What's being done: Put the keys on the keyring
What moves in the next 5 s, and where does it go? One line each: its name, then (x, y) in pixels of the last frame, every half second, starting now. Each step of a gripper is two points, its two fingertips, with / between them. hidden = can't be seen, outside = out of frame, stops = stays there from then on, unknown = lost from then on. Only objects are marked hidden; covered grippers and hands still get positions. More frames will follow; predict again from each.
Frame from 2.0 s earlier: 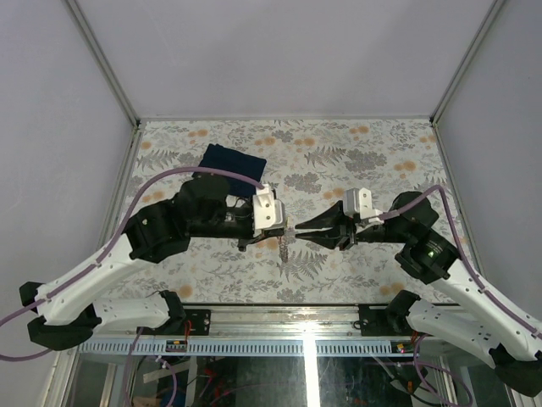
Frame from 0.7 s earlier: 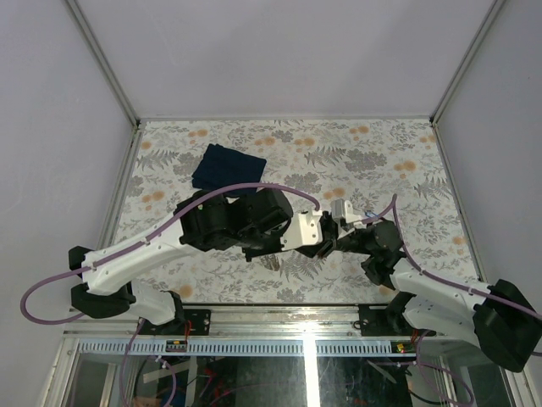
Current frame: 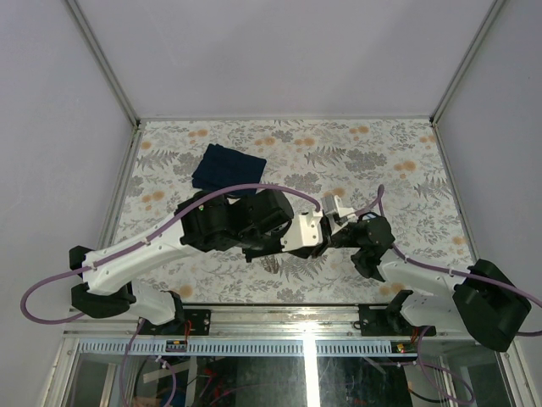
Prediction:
large keyring with yellow clasp: (270, 255) (271, 254) (271, 255) (271, 256) (278, 253) (278, 245) (281, 247) (284, 249) stops
robot's left gripper: (267, 245)/(267, 245) (267, 246)/(267, 246) (266, 246)/(266, 246) (266, 245)/(266, 245) (264, 235)/(265, 246) (263, 223)/(269, 241) (282, 235)/(284, 245) (281, 234)/(283, 243) (283, 240)/(284, 245) stops
robot's right gripper: (274, 246)/(273, 239) (271, 245)/(270, 241) (270, 246)/(270, 241) (269, 245)/(269, 245) (276, 241)/(276, 241) (281, 235)/(281, 235) (284, 234)/(284, 234) (287, 236)/(287, 236) stops

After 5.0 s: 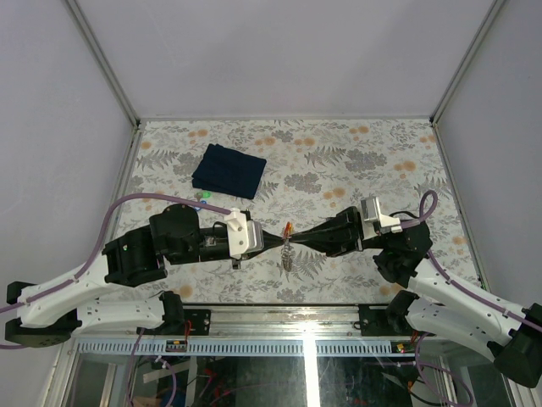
large keyring with yellow clasp: (287, 246) (289, 251) (290, 247) (292, 241) (295, 238) (299, 238) (302, 234) (299, 232) (289, 238) (298, 233) (300, 217)
robot's left gripper: (285, 243)/(285, 243) (286, 242)/(286, 242) (287, 241)/(287, 241) (289, 236)/(289, 236) (293, 234)/(293, 234) (298, 232)/(298, 232) (300, 233)/(300, 235) (289, 228)/(292, 239) (285, 223)/(288, 236) (290, 227)/(294, 242) (294, 214)/(306, 241)
robot's right gripper: (290, 237)/(290, 237) (292, 237)/(292, 237) (292, 235)/(292, 235) (295, 226)/(295, 226) (299, 223)/(299, 223) (301, 219)/(301, 219) (302, 214)/(302, 214) (304, 217)/(304, 217) (297, 230)/(297, 230) (304, 223)/(304, 223) (307, 203)/(307, 203)

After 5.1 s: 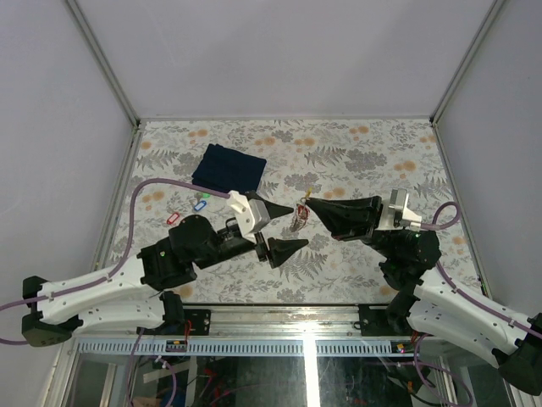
robot's left gripper: (296, 212)/(309, 240) (304, 207)/(315, 224) (308, 214)/(312, 220) (306, 216)/(308, 219) (302, 221)/(304, 224) (300, 219)/(302, 222) (302, 217)/(304, 220) stops
robot's right gripper: (308, 199)/(308, 199) (310, 195)/(310, 195) (312, 192)/(312, 192) (313, 193)/(314, 193) (325, 189)/(331, 183) (313, 215)/(318, 205) (309, 211)/(315, 198) (306, 207)/(311, 195) (304, 208)/(307, 199) (303, 206)/(305, 202) (305, 203)/(305, 203)

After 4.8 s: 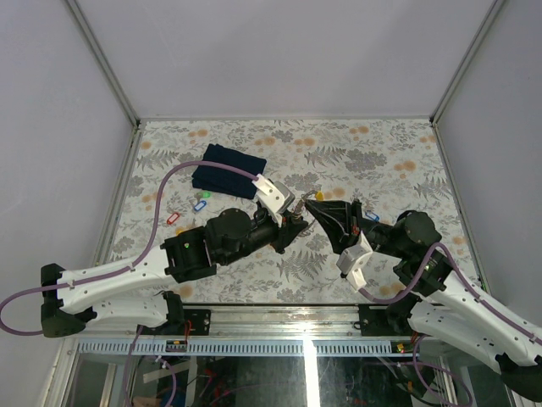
robot's right gripper: (304, 203)/(304, 203) (308, 200)/(308, 200) (309, 198)/(309, 198) (309, 200)/(310, 200) (307, 199)/(308, 196) (305, 201)/(309, 195) (305, 203)/(309, 194) (304, 205)/(309, 195) (307, 201)/(307, 201) (312, 205)/(312, 205) (318, 206)/(321, 202)

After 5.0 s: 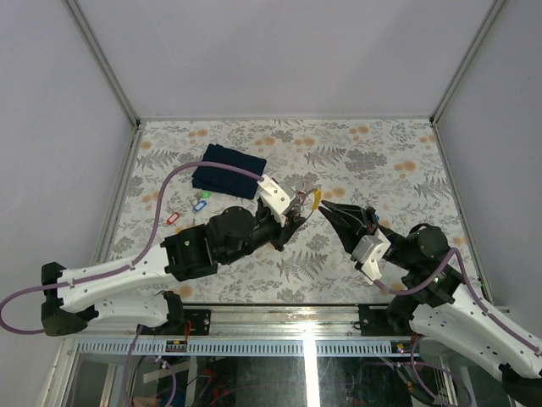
large keyring with yellow clasp: (305, 205) (304, 203) (305, 203) (306, 205) (306, 205) (306, 205) (306, 205) (307, 206) (304, 210) (301, 228) (304, 238)
robot's left gripper: (302, 215)/(305, 217) (301, 213)/(304, 216) (302, 213)/(304, 215) (304, 213)/(306, 216) (304, 213)/(306, 216) (303, 214)/(306, 216) (303, 214)/(306, 217) (304, 214)/(308, 218) (299, 219)/(307, 231) (288, 224)/(291, 234) (301, 234)/(303, 241)
robot's right gripper: (318, 206)/(320, 202) (314, 211)/(319, 201) (309, 210)/(315, 197) (305, 208)/(310, 195) (304, 206)/(307, 197) (305, 203)/(306, 199) (308, 198)/(308, 198) (313, 195)/(313, 195) (312, 196)/(312, 196) (307, 215)/(307, 215) (305, 229)/(305, 229)

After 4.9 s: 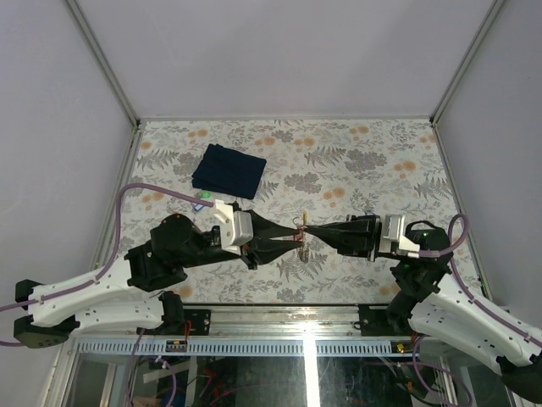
large keyring with yellow clasp: (303, 237) (305, 240) (307, 242) (310, 239) (307, 240) (302, 242) (296, 244) (282, 259) (281, 262) (275, 269) (274, 272)
robot's left gripper: (302, 234)/(303, 242) (300, 233)/(301, 239) (304, 233)/(305, 240) (308, 238)/(309, 240) (308, 235)/(308, 235) (306, 236)/(306, 236) (295, 234)/(295, 234) (280, 245)/(280, 245) (275, 255)/(275, 256) (270, 261)/(270, 261) (270, 261)/(270, 262)
robot's right gripper: (305, 227)/(305, 227) (307, 232)/(307, 232) (307, 234)/(307, 234) (308, 235)/(308, 235) (317, 241)/(318, 230) (321, 238)/(324, 226) (321, 246)/(323, 234) (321, 260)/(323, 250) (312, 259)/(314, 250) (289, 263)/(289, 250) (282, 264)/(280, 252)

